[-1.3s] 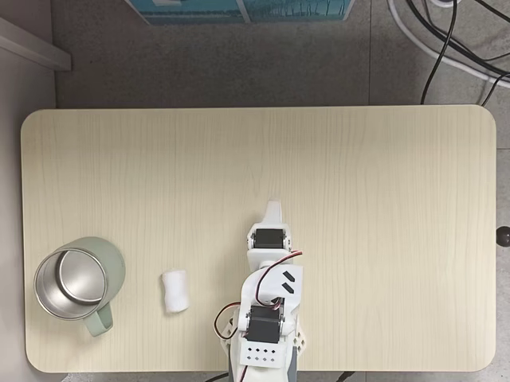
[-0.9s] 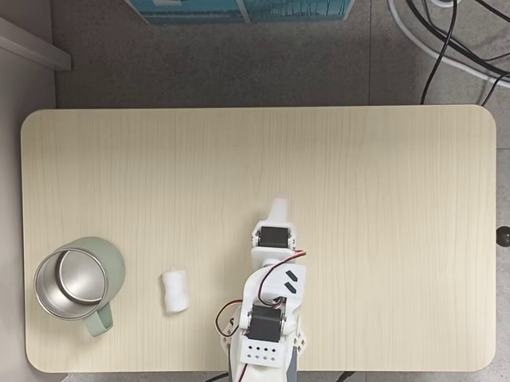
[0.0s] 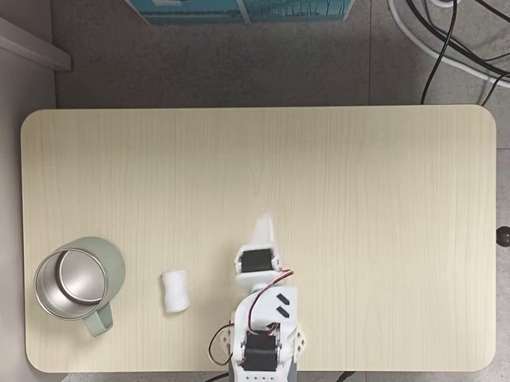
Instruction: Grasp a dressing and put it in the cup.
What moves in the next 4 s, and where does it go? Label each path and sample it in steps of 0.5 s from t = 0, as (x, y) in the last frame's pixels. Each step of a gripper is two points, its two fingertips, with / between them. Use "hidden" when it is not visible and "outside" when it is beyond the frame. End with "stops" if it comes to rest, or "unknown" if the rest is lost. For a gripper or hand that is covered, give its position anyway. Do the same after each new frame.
white gauze dressing roll: (175, 291) (175, 291) (175, 291) (175, 291) (175, 291) (178, 290) (156, 298) (86, 288) (70, 284)
white robot gripper: (265, 216)/(269, 212) (199, 247)/(218, 249) (167, 284)/(197, 282) (166, 293)/(196, 287) (167, 294)/(194, 289) (173, 294)/(190, 290) (149, 300)/(166, 294) (79, 289)/(96, 286) (62, 285)/(80, 284)

